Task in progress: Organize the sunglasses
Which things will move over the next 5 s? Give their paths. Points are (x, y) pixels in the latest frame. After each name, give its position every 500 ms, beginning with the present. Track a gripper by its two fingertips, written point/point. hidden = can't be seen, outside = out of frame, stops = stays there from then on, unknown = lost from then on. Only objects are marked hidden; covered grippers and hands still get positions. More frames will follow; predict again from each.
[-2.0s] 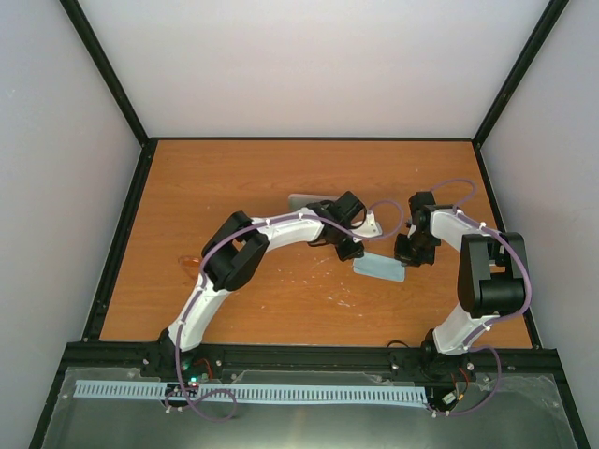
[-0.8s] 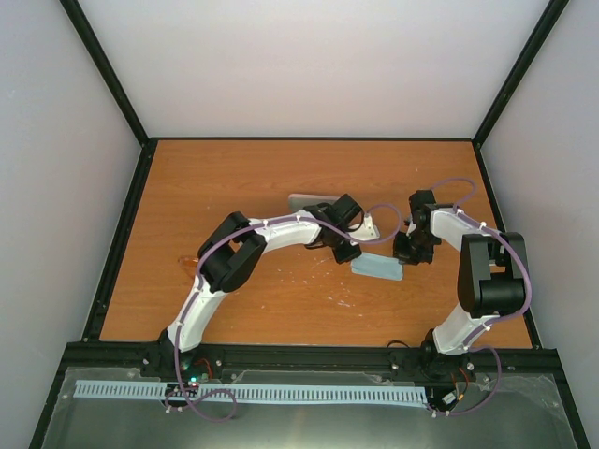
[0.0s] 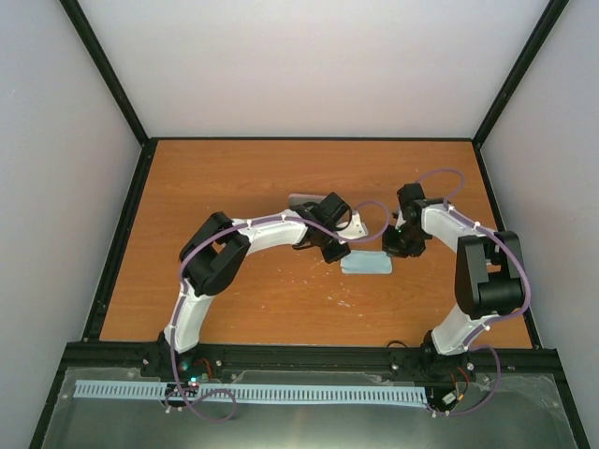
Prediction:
light blue cloth: (366, 262) (350, 255) (333, 242) (323, 233) (320, 229) (318, 225) (317, 224) (316, 224) (320, 224) stops
robot's left gripper: (346, 253)/(346, 253) (329, 249)/(329, 249) (315, 233)/(315, 233) (304, 224)/(304, 224) (303, 218)/(303, 218) (297, 216)/(297, 216) (297, 214)/(297, 214) (298, 212)/(299, 214) (295, 211)/(300, 218) (289, 218)/(297, 228) (290, 211)/(298, 222)
robot's right gripper: (388, 254)/(388, 254) (368, 243)/(369, 244) (352, 234)/(353, 234) (343, 225)/(344, 225) (340, 220)/(341, 220) (338, 217)/(338, 217) (337, 219)/(338, 219) (338, 223)/(338, 224) (337, 221)/(342, 222) (335, 211)/(349, 214) (342, 215)/(360, 218)

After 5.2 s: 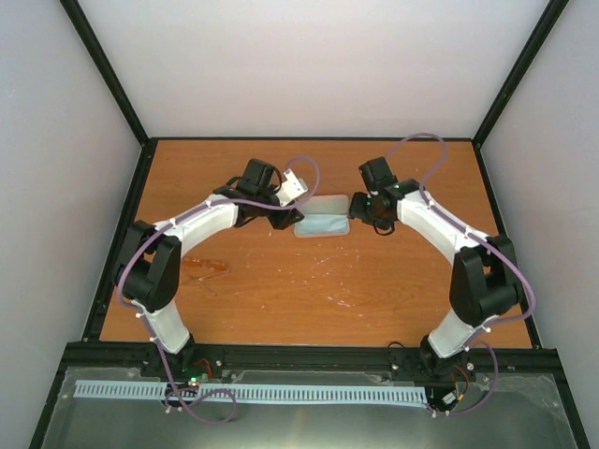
translucent orange sunglasses: (204, 268) (204, 268) (204, 268) (204, 268) (204, 268) (204, 268) (204, 268) (204, 268) (204, 268) (205, 268) (215, 262)
robot's left gripper: (293, 203)/(302, 217) (283, 175)/(292, 189) (272, 187)/(281, 199) (272, 181)/(282, 193) (261, 191)/(272, 204) (191, 195)/(196, 198) (186, 237)/(193, 242) (180, 228)/(187, 232) (179, 231)/(187, 235) stops
robot's right gripper: (352, 213)/(372, 220) (351, 210)/(372, 221) (348, 200)/(369, 211) (339, 195)/(361, 203) (337, 190)/(360, 199) (257, 198)/(273, 196) (229, 257)/(246, 245) (220, 274)/(235, 261) (218, 275)/(230, 263) (215, 273)/(225, 264) (221, 269)/(222, 268)

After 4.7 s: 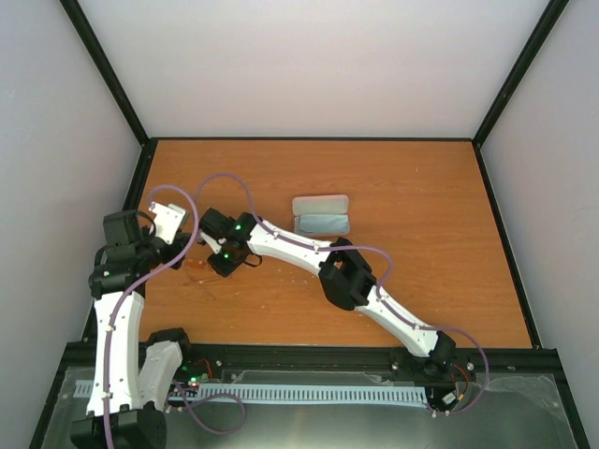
translucent orange sunglasses: (205, 268) (229, 251) (254, 231) (248, 229) (255, 212) (249, 202) (247, 194) (246, 190) (246, 190) (245, 195) (244, 198)
robot's left gripper: (181, 231)/(189, 235) (187, 230)/(196, 235) (225, 225)/(226, 226) (235, 204)/(236, 205) (233, 196)/(234, 196) (234, 193)/(235, 194) (235, 193)/(236, 194) (242, 214)/(243, 215) (249, 206)/(249, 207) (249, 207)/(249, 208) (249, 199)/(250, 201)
robot's right gripper: (218, 273)/(224, 267) (226, 266)/(227, 265) (267, 239)/(267, 239) (260, 239)/(261, 239) (266, 227)/(266, 227) (262, 217)/(262, 217) (262, 217)/(262, 217) (258, 205)/(258, 205) (259, 207)/(259, 207) (257, 209)/(257, 209) (256, 216)/(256, 216)

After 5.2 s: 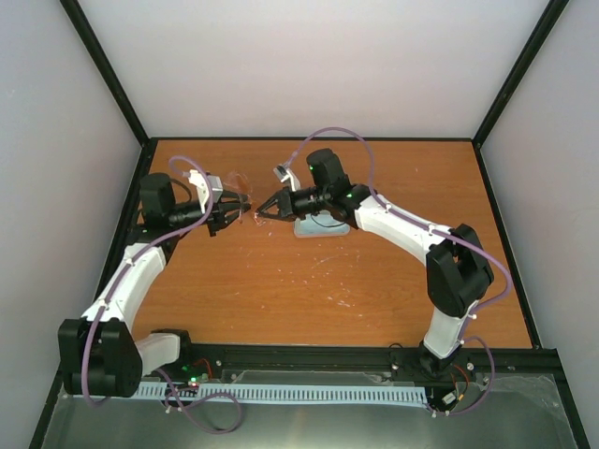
translucent orange sunglasses: (245, 198) (260, 186) (258, 193) (252, 189) (255, 190) (289, 194) (294, 213) (295, 225) (295, 228) stops
robot's left gripper: (248, 198)/(251, 206) (242, 212)/(242, 212) (243, 194)/(243, 194) (254, 197)/(254, 197) (260, 201)/(261, 203) (255, 196)/(257, 203) (266, 200)/(266, 205) (268, 209)/(267, 214) (270, 209)/(269, 212) (272, 214)/(272, 215) (275, 215)/(275, 216)
robot's right gripper: (257, 214)/(257, 214) (270, 203)/(270, 203) (269, 209)/(269, 209) (264, 206)/(264, 206) (264, 204)/(265, 204) (300, 209)/(301, 209) (310, 232)/(310, 232) (310, 239)/(311, 239) (310, 241)/(311, 241) stops

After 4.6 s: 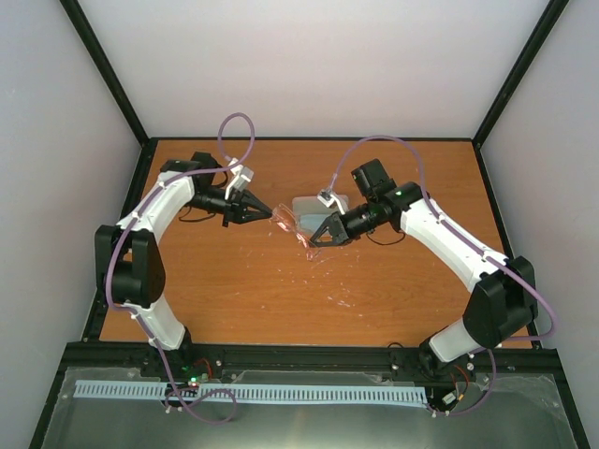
translucent orange sunglasses: (296, 231) (297, 232) (299, 233) (302, 232) (324, 230) (342, 226) (317, 258) (305, 267) (301, 266) stops
robot's left gripper: (272, 214)/(272, 215) (275, 215)/(275, 216) (277, 216)/(276, 217) (278, 217)/(278, 217) (276, 214)/(274, 232) (269, 214)/(269, 230) (273, 219)/(272, 232) (280, 232)/(277, 243) (280, 243)/(277, 251) (282, 251)/(281, 254) (282, 251)/(282, 252)
robot's right gripper: (310, 244)/(310, 244) (311, 244)/(311, 244) (308, 239)/(309, 239) (305, 233)/(306, 233) (323, 225)/(323, 225) (345, 224)/(346, 224) (319, 259)/(319, 258) (306, 267)/(307, 267) (301, 266)/(301, 266) (298, 260)/(298, 260) (297, 260)/(300, 258)

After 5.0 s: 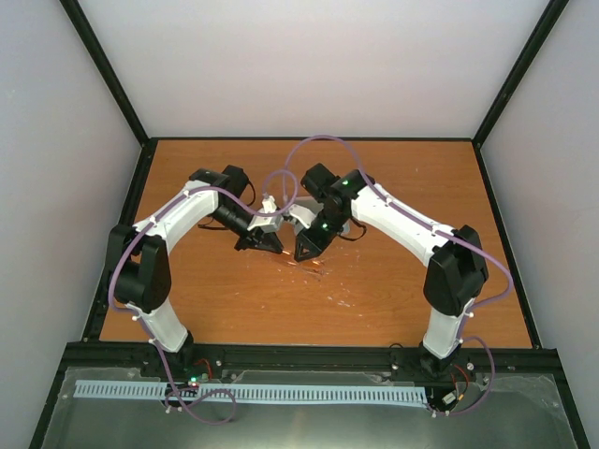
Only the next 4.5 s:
translucent orange sunglasses: (299, 263) (304, 262) (315, 240) (317, 236) (318, 237) (316, 236) (314, 236) (320, 243) (326, 257) (326, 268)
robot's left gripper: (282, 251)/(282, 252) (286, 253)/(286, 254) (299, 233)/(299, 233) (301, 231)/(301, 231) (301, 230)/(301, 230) (300, 230)/(300, 230) (300, 230)/(300, 231) (303, 231)/(301, 235) (303, 232)/(302, 234) (299, 237)/(299, 239)
robot's right gripper: (297, 259)/(300, 256) (333, 230)/(344, 226) (341, 255)/(350, 255) (342, 243)/(347, 243) (348, 240)/(351, 240) (342, 241)/(346, 241) (341, 238)/(342, 238) (343, 235)/(343, 235) (346, 251)/(346, 251) (348, 264)/(348, 264)

